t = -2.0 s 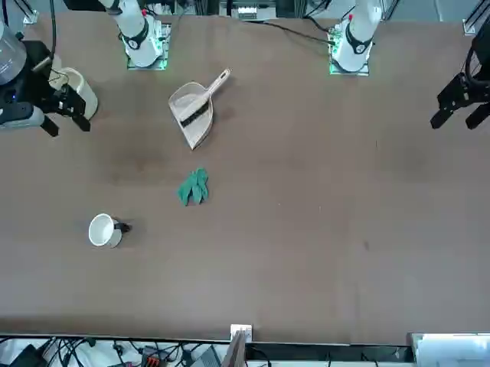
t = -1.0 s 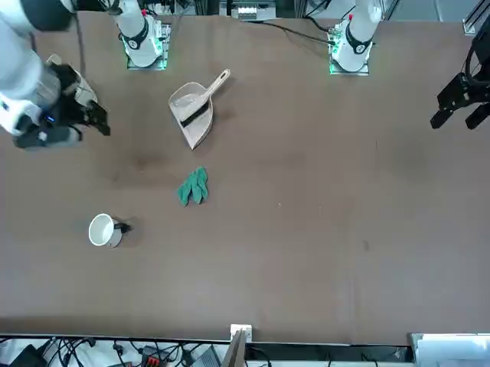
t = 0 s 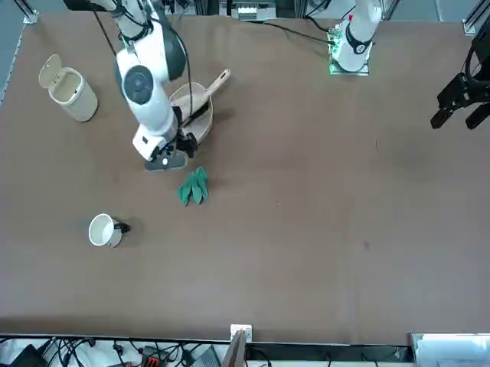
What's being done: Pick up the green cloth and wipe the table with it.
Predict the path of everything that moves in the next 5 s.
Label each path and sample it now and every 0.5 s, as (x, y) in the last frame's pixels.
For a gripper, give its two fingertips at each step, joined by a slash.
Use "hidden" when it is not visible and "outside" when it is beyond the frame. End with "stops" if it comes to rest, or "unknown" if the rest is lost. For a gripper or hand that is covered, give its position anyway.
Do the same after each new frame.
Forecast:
green cloth: (194, 187) (194, 187) (194, 188) (189, 189) (172, 191) (153, 181) (131, 172) (106, 168) (97, 167) (108, 165) (135, 160)
left gripper: (174, 159)/(192, 156) (192, 175)/(208, 172) (193, 184)/(206, 182) (190, 188)/(198, 186) (173, 190)/(179, 189) (155, 181)/(160, 180) (133, 173)/(138, 170) (109, 170)/(113, 166) (99, 168)/(103, 165) (109, 166)/(114, 163) (136, 161)/(140, 158)

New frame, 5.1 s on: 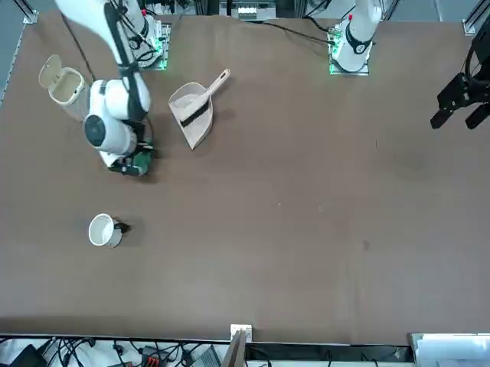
green cloth: (142, 159) (139, 160) (123, 162) (102, 163) (95, 166) (130, 168) (165, 170) (182, 184) (204, 185) (209, 185) (208, 185)
left gripper: (143, 160)/(148, 157) (141, 162)/(146, 158) (125, 162)/(129, 159) (103, 163)/(108, 159) (96, 164)/(100, 161) (131, 167)/(135, 164) (166, 168)/(171, 165) (183, 180)/(188, 178) (204, 181)/(210, 179) (209, 184)/(215, 183) (202, 187)/(209, 183)

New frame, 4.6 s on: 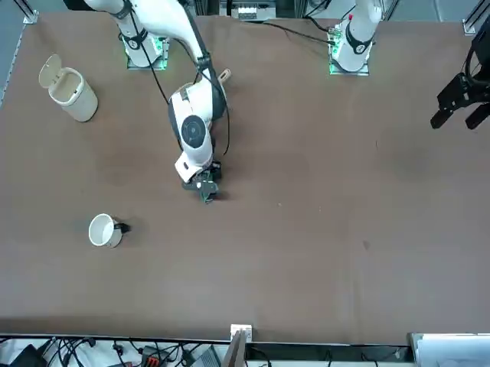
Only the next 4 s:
left gripper: (208, 186)/(215, 184) (200, 187)/(207, 183) (192, 188)/(199, 181) (175, 187)/(185, 179) (136, 179)/(154, 174) (97, 172)/(123, 169) (68, 163)/(98, 161) (59, 144)/(90, 141) (52, 125)/(83, 122)

